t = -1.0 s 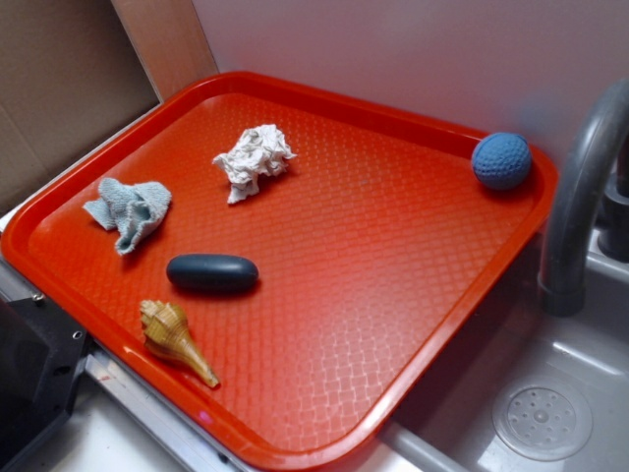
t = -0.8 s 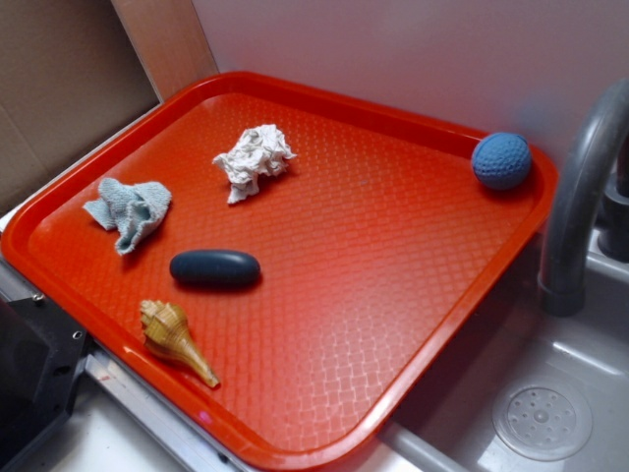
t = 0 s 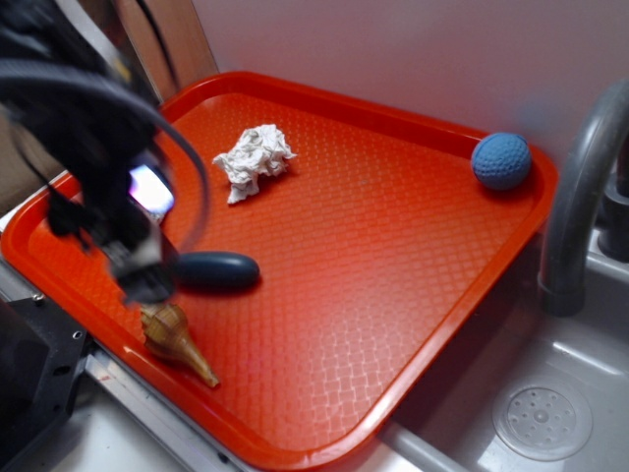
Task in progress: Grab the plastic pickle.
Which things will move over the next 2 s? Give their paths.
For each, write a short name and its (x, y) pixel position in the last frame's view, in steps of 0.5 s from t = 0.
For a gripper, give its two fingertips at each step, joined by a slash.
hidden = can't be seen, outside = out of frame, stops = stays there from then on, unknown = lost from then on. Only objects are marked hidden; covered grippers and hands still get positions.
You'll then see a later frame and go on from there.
dark green plastic pickle: (214, 270) (214, 270) (214, 269) (181, 242) (80, 94)
tan conch shell: (174, 339) (174, 339) (171, 337) (163, 322) (158, 321)
robot's right gripper: (165, 171)/(178, 235) (200, 212)/(219, 269) (221, 248)/(232, 294) (207, 242)/(214, 276) (91, 77)/(119, 100)

